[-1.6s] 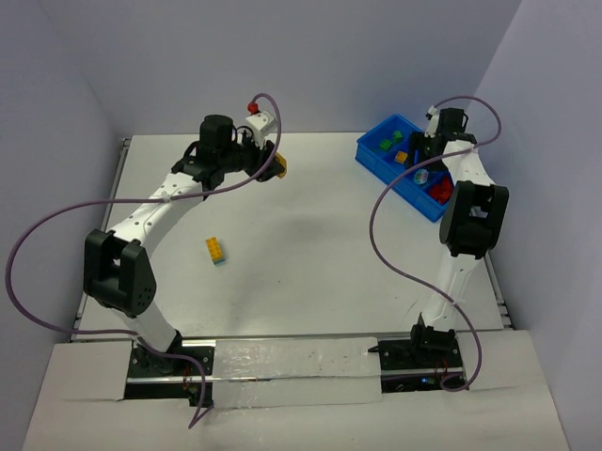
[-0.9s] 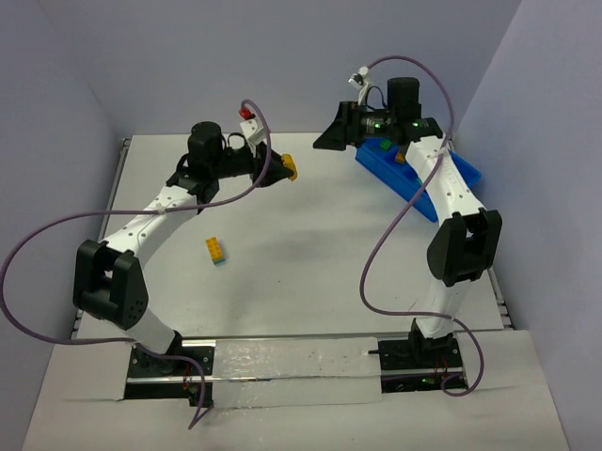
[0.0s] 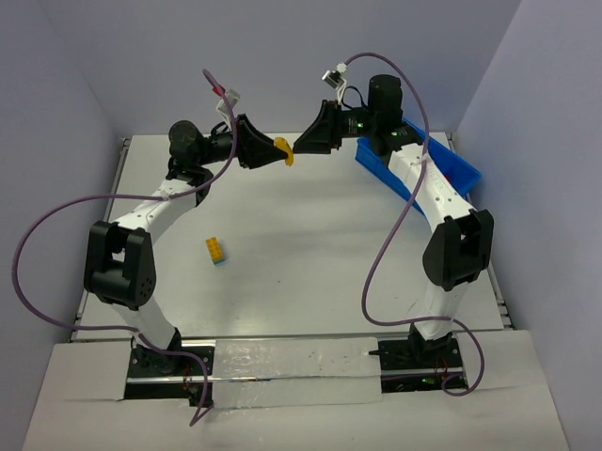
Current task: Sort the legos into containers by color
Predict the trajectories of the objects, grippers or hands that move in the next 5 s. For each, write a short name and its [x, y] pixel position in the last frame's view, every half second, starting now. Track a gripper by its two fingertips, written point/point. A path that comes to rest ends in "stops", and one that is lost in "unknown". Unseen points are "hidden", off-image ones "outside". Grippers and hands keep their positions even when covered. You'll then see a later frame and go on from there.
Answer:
rounded yellow lego with black stripes: [283, 151] [283, 151] [282, 151] [284, 151] [353, 141] [416, 139] [417, 147] [414, 147] [409, 154] stops
robot's left gripper: [286, 148]/[287, 153] [286, 148]/[287, 153] [286, 149]/[287, 154] [284, 144]/[287, 155] [236, 125]/[256, 136] [216, 141]/[243, 146] [207, 147]/[236, 148] [206, 155]/[233, 161] [212, 178]/[223, 203] [211, 212]/[199, 238] [219, 233]/[204, 257]
robot's right gripper: [292, 149]/[293, 145] [288, 159]/[290, 154] [286, 160]/[287, 156] [287, 159]/[288, 156] [369, 135]/[376, 136] [414, 143]/[423, 147] [413, 147]/[423, 151] [409, 146]/[420, 151] [395, 137]/[420, 146] [386, 113]/[415, 117] [385, 127]/[413, 130]

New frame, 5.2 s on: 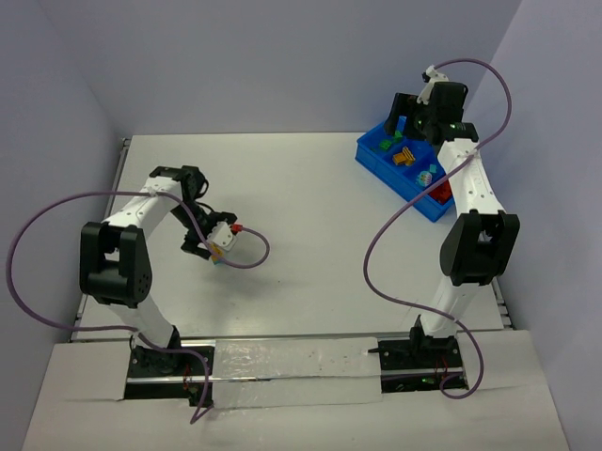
yellow rectangular lego brick: [214, 248] [214, 248] [232, 234] [260, 197] [278, 159] [279, 135] [283, 137] [283, 139] [282, 138] [284, 140] [281, 143]
teal rectangular lego brick: [216, 253] [216, 253] [234, 239] [265, 201] [286, 161] [288, 135] [292, 138] [295, 142] [318, 143] [401, 140] [433, 158]
robot's left gripper: [225, 238]/[208, 260] [227, 241]/[211, 261] [237, 234]/[230, 243] [263, 208]/[262, 217] [282, 143]/[284, 147] [284, 128]/[283, 131] [289, 131]/[289, 134] [290, 133]/[290, 136] [281, 129]/[282, 132] [284, 131]/[291, 139] [281, 137]/[288, 144]
robot's right gripper: [385, 127]/[413, 130] [385, 127]/[413, 131] [384, 128]/[412, 132] [371, 135]/[396, 137] [328, 148]/[340, 142] [308, 147]/[315, 140] [291, 141]/[297, 135] [291, 138]/[293, 135] [307, 140]/[310, 137] [405, 133]/[414, 133] [434, 149]/[444, 152]

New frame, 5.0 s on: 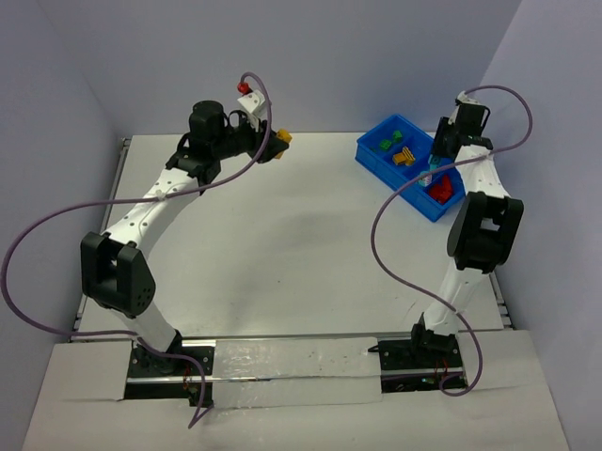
yellow rectangular lego brick: [281, 144] [280, 150] [280, 152] [280, 153] [283, 152] [292, 158] [298, 162] hidden hidden [368, 141] [412, 141]
teal rectangular lego brick: [435, 160] [434, 163] [427, 173] [426, 174] [426, 174] [424, 173] hidden hidden hidden [425, 172] [425, 172]
robot's left gripper: [281, 137]/[288, 144] [280, 144]/[287, 151] [280, 146]/[287, 153] [279, 148]/[287, 155] [282, 147]/[289, 154] [291, 154]/[297, 165] [299, 155]/[303, 167] [300, 158]/[305, 170] [295, 148]/[309, 177] [270, 143]/[290, 169] [244, 145]/[267, 161]
robot's right gripper: [434, 149]/[445, 152] [434, 151]/[444, 154] [424, 167]/[434, 170] [417, 168]/[434, 173] [411, 153]/[435, 162] [349, 113]/[371, 119] [296, 151]/[312, 148] [292, 165]/[304, 161] [298, 164]/[302, 163] [384, 130]/[391, 131] [409, 141]/[416, 142]

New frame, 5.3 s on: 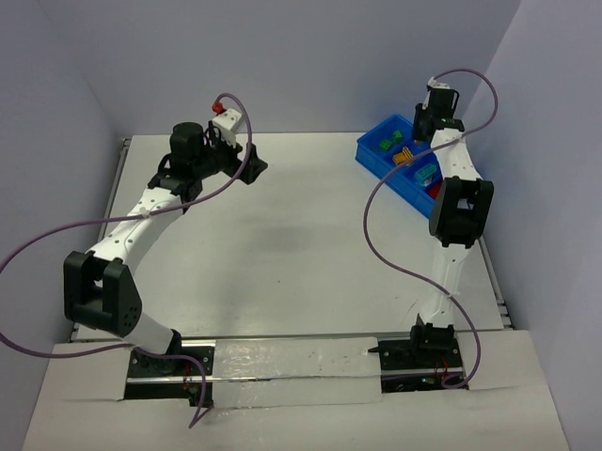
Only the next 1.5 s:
yellow rectangular lego brick: [419, 139] [415, 145] [414, 151] [417, 156]
robot's left gripper: [243, 149]/[267, 164] [243, 152]/[267, 166] [238, 152]/[262, 164] [215, 153]/[241, 159]
robot's right gripper: [416, 135]/[423, 136] [413, 139]/[422, 140] [403, 135]/[423, 137] [373, 136]/[400, 136]

